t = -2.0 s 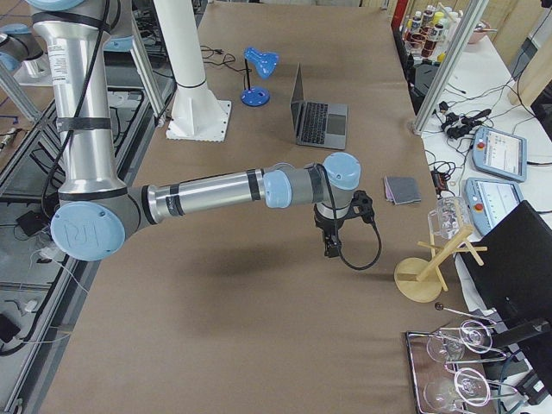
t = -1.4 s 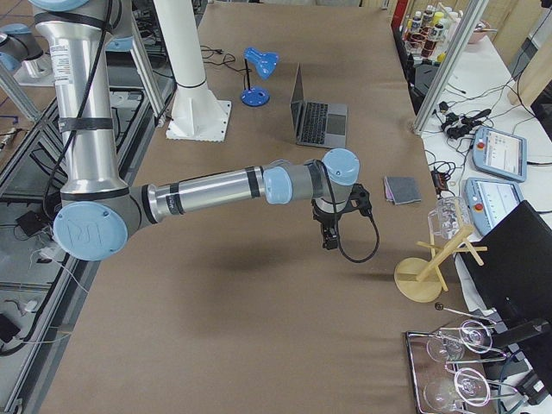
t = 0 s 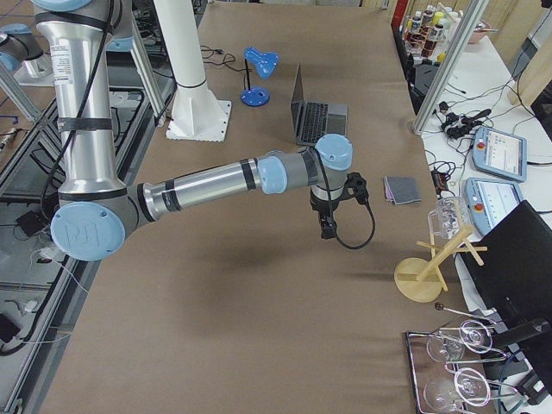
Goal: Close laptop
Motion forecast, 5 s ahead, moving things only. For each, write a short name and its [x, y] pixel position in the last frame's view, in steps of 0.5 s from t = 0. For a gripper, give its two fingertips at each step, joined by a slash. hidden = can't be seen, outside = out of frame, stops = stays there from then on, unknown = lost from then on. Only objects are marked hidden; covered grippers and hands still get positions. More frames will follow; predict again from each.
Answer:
left gripper: [329, 239]/[329, 236] [309, 192]/[309, 190] [289, 145]/[289, 143] [274, 107]/[274, 106] [276, 106]/[276, 104] [281, 105]/[281, 103] [289, 105]/[289, 103] [297, 105]/[297, 103] [307, 108]/[307, 106] [320, 114]/[320, 112] [333, 120]/[333, 118]
right gripper: outside outside outside [308, 29]/[308, 27] [297, 46]/[297, 44] [292, 57]/[292, 55] [294, 62]/[294, 60] [296, 67]/[296, 65] [303, 72]/[303, 70] [315, 76]/[315, 74] [328, 80]/[328, 78]

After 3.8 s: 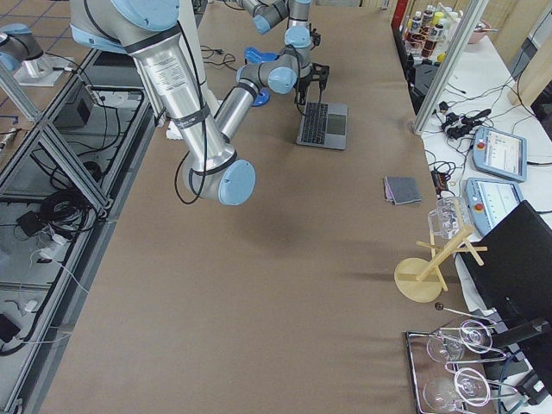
left gripper: [301, 105]/[301, 103] [314, 111]/[314, 109] [327, 117]/[327, 115] [338, 125]/[338, 123] [345, 132]/[345, 131] [349, 134]/[349, 132] [352, 135]/[352, 133] [350, 174]/[350, 172] [346, 218]/[346, 216] [343, 260]/[343, 257] [340, 266]/[340, 264]
right gripper: [297, 70]/[297, 68] [309, 74]/[309, 72] [322, 78]/[322, 76] [332, 86]/[332, 84] [338, 92]/[338, 90] [341, 88]/[341, 86] [343, 84]/[343, 82] outside outside outside outside

